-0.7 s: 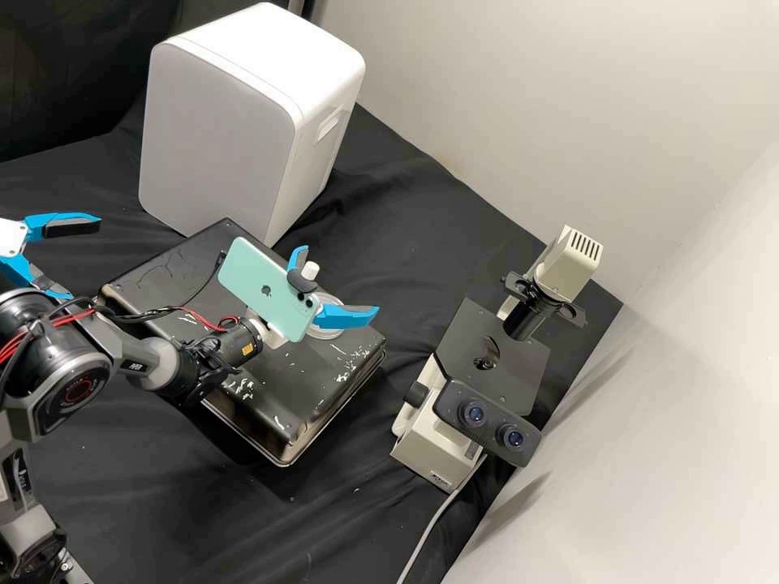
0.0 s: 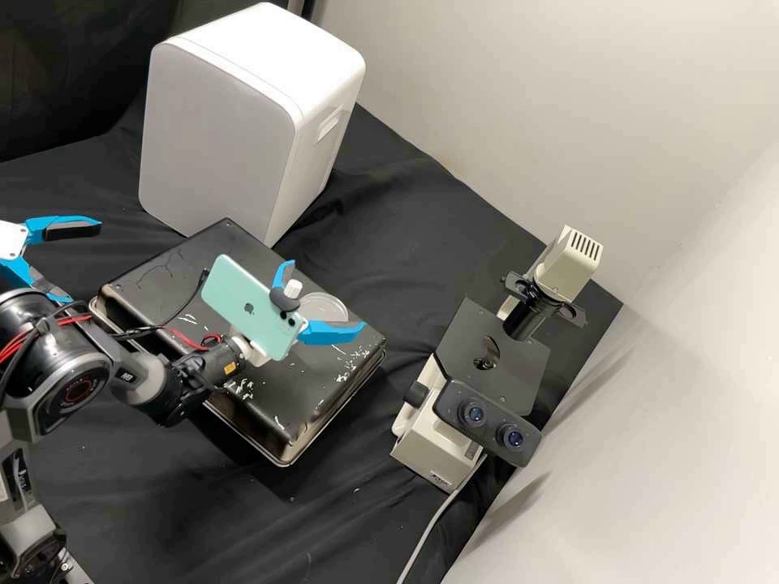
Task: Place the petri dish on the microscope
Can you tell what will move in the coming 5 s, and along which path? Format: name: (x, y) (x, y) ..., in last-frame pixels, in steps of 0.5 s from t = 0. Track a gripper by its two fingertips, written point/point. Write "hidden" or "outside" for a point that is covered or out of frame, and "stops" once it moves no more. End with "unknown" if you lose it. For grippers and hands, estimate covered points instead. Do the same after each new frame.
right gripper: (293, 260)/(366, 324) (295, 268)/(365, 329) (296, 275)/(364, 335) (296, 281)/(362, 339) (293, 278)/(360, 337) (291, 276)/(358, 334) (295, 278)/(358, 334) (298, 279)/(358, 333) (303, 281)/(356, 330) (308, 282)/(355, 328) (315, 285)/(358, 328)

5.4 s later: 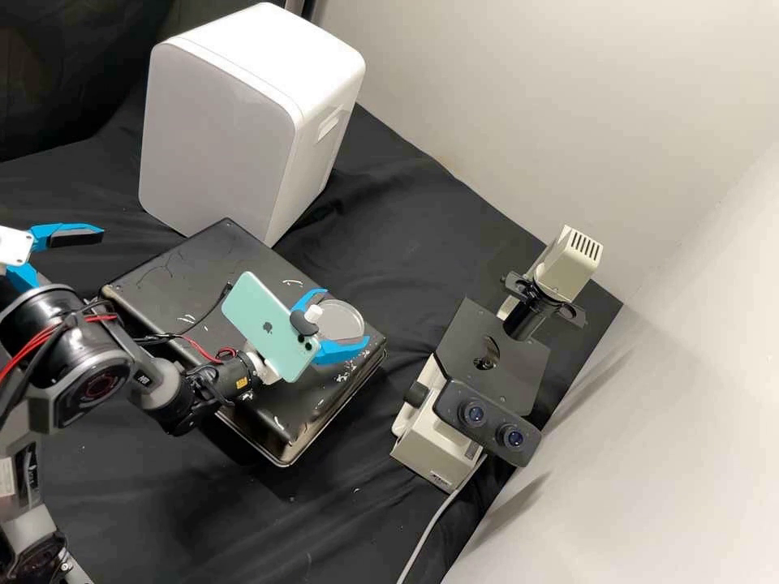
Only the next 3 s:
clear petri dish: (336, 322) (354, 322) (395, 319) (430, 327) (450, 339) (470, 345) (491, 351)
left gripper: (105, 231)/(78, 309) (105, 232)/(79, 308) (105, 235)/(79, 313) (108, 239)/(82, 318) (109, 244)/(85, 325) stops
right gripper: (329, 290)/(370, 337) (346, 288)/(387, 339) (388, 285)/(428, 336) (422, 293)/(463, 341) (444, 305)/(483, 355) (465, 311)/(502, 361) (487, 317)/(521, 367)

